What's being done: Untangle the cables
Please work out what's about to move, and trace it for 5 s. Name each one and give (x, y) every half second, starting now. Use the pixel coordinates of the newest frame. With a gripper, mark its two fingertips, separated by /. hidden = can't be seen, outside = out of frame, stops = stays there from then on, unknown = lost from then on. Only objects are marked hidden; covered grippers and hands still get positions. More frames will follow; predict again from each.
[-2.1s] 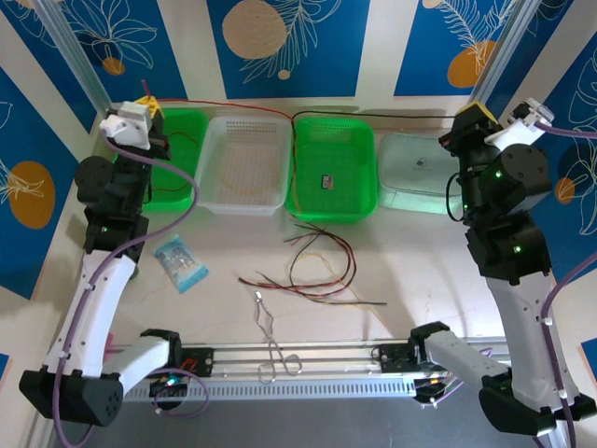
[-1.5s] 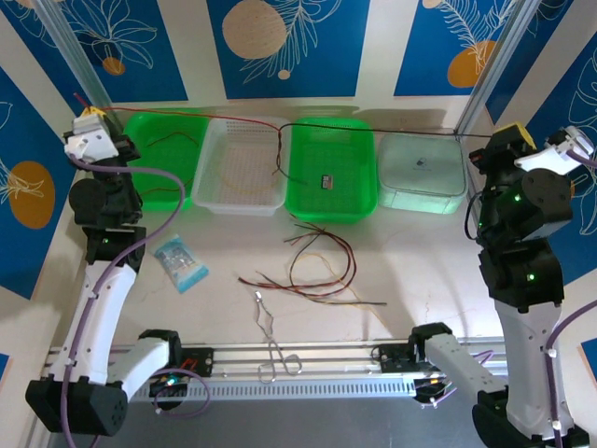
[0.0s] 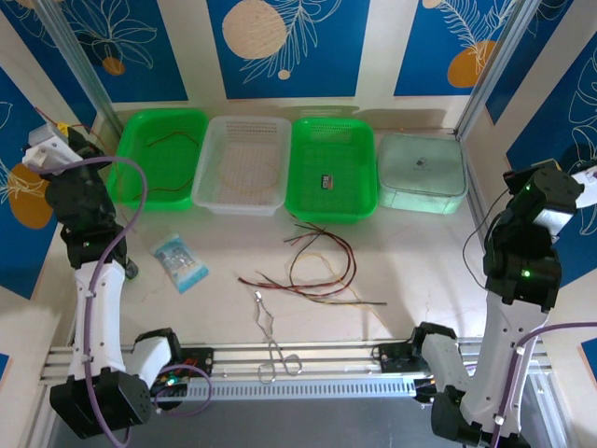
red wire: (103, 153) (117, 155) (131, 157) (145, 159) (141, 147) (138, 135) (138, 130) (150, 148) (163, 166) (170, 178) (169, 179)
black wire: (477, 232) (434, 189) (391, 145) (349, 101) (342, 131) (334, 161) (328, 185) stops
robot's left gripper: (58, 127)/(58, 126) (71, 118)/(71, 118) (77, 117)/(77, 117) (88, 122)/(88, 121) (103, 130)/(103, 130) (106, 124)/(106, 124) (71, 59)/(72, 59) (67, 10)/(67, 10) (130, 88)/(131, 88) (158, 138)/(158, 138) (173, 170)/(174, 169)
robot's right gripper: (556, 168)/(557, 169) (538, 77)/(538, 77) outside (375, 8)/(376, 8) (340, 165)/(340, 165) (329, 153)/(356, 156) (342, 121)/(376, 127) (339, 142)/(373, 148) (356, 141)/(391, 148) (364, 146)/(399, 153) (366, 152)/(401, 159)

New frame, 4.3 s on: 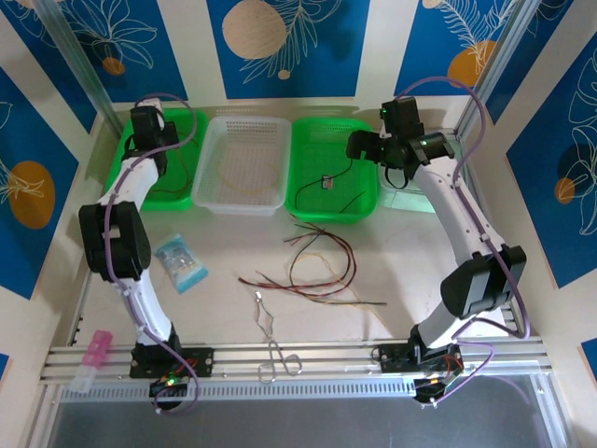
yellow wire: (334, 287) (334, 287) (334, 287) (334, 287) (334, 287) (334, 287) (334, 287) (334, 287) (334, 285) (323, 276) (322, 243)
black wire: (315, 276) (315, 276) (315, 276) (315, 276) (315, 276) (315, 276) (315, 276) (315, 276) (315, 276) (318, 279) (320, 245)
robot's left gripper: (161, 130)/(162, 130) (164, 159)/(164, 159) (168, 182)/(185, 172) (155, 147)/(179, 138) (211, 199)/(237, 202) (227, 233)/(251, 237) (224, 237)/(247, 239) (224, 235)/(247, 235) (223, 219)/(246, 219) (238, 206)/(259, 212) (260, 185)/(275, 200)
robot's right gripper: (357, 148)/(392, 154) (366, 151)/(401, 158) (365, 153)/(401, 161) (358, 195)/(393, 203) (342, 256)/(370, 260) (324, 270)/(339, 265) (325, 268)/(337, 264) (326, 270)/(330, 268) (325, 257)/(325, 257) (331, 236)/(331, 236) (337, 191)/(337, 191)

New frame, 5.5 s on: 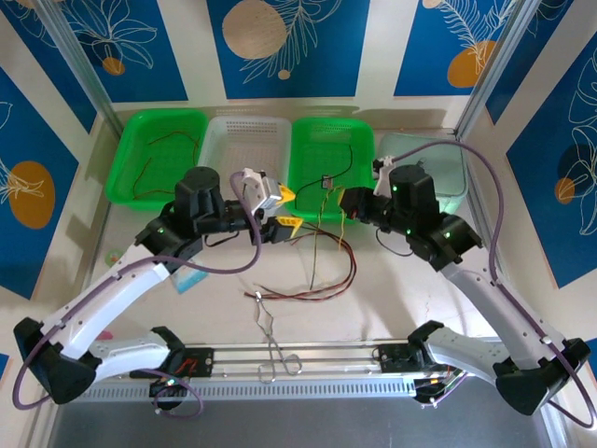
yellow wire: (325, 226) (313, 229) (313, 227) (310, 230) (309, 228) (309, 227) (309, 227) (306, 212) (302, 193) (286, 173) (267, 162)
black wire: (320, 229) (310, 233) (310, 232) (309, 233) (310, 233) (310, 232) (310, 232) (316, 220) (324, 205) (348, 183) (380, 172)
robot's left gripper: (295, 198)/(302, 220) (317, 211)/(325, 229) (328, 219)/(328, 219) (318, 212)/(318, 212) (314, 209)/(314, 209) (314, 208)/(314, 208) (314, 208)/(314, 208) (313, 207)/(313, 208) (274, 168)/(274, 168) (223, 151)/(224, 152) (192, 160)/(192, 161)
robot's right gripper: (342, 196)/(342, 196) (329, 199)/(329, 199) (329, 194)/(329, 194) (349, 199)/(357, 206) (334, 224)/(349, 213) (317, 222)/(328, 205) (318, 213)/(326, 199) (319, 199)/(319, 199) (346, 192)/(347, 191) (402, 169)/(403, 169) (454, 173)/(454, 173)

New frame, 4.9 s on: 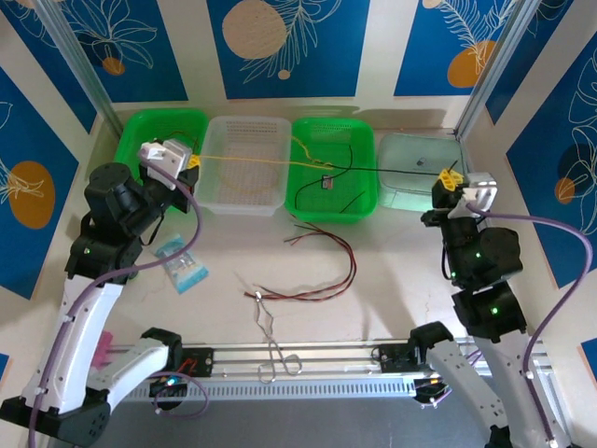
yellow wire: (270, 160) (257, 171) (207, 175) (202, 173) (196, 171) (194, 170) (195, 171) (196, 172) (204, 165) (215, 157) (230, 154)
black wire: (378, 170) (387, 180) (469, 203) (416, 172) (362, 141) (340, 141) (339, 161) (339, 181) (340, 185) stops
robot's left gripper: (195, 158)/(195, 158) (172, 163)/(172, 163) (158, 165)/(158, 165) (164, 159)/(164, 159) (167, 155)/(167, 155) (168, 153)/(169, 153) (169, 152)/(169, 152) (171, 154)/(171, 154) (174, 153)/(174, 153) (199, 115)/(199, 115) (224, 81)/(224, 81)
robot's right gripper: (447, 171)/(447, 171) (477, 179)/(477, 179) (501, 185)/(501, 185) (496, 144)/(496, 144) (400, 82)/(400, 82) (362, 68)/(362, 68) (333, 152)/(333, 152) (326, 182)/(326, 182) (321, 173)/(342, 167) (330, 139)/(364, 133) (345, 136)/(382, 131)

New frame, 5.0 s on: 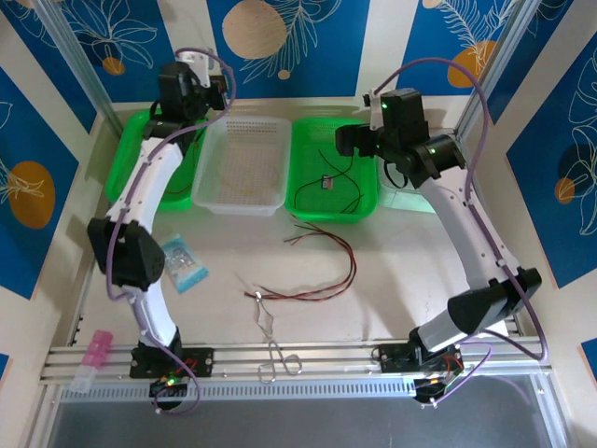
yellow wire: (230, 154) (247, 173) stops
robot's left gripper: (223, 80)/(223, 80) (257, 165)/(257, 165) (247, 177)/(264, 176) (226, 147)/(252, 149) (232, 222)/(256, 228) (222, 232)/(247, 234) (220, 248)/(244, 248) (214, 260)/(236, 258) (209, 263)/(231, 259) stops
robot's right gripper: (344, 136)/(381, 131) (357, 160)/(395, 158) (352, 171)/(390, 167) (343, 215)/(379, 216) (328, 275)/(351, 289) (303, 270)/(326, 268) (303, 288)/(309, 280) (294, 304)/(298, 293) (291, 304)/(295, 293) (294, 294)/(299, 284) (283, 285)/(288, 276)

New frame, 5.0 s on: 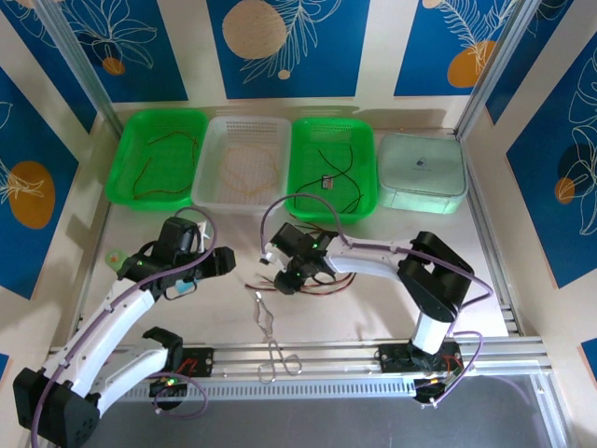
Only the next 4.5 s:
twisted red and black wires: (320, 264) (321, 263) (321, 261) (325, 235) (327, 221) (320, 243) stops
robot's left gripper: (210, 264)/(231, 260) (210, 263)/(230, 259) (212, 262)/(232, 258) (212, 230)/(232, 228) (225, 219)/(241, 220) (245, 199)/(254, 198) (273, 195)/(280, 194) (293, 194)/(296, 193) stops
robot's right gripper: (283, 285)/(288, 276) (285, 283)/(288, 279) (286, 277)/(286, 277) (310, 216)/(311, 216) (325, 167)/(325, 167) (305, 212)/(305, 212) (301, 205)/(301, 205) (301, 204)/(301, 204) (306, 201)/(306, 201) (306, 203)/(306, 203)

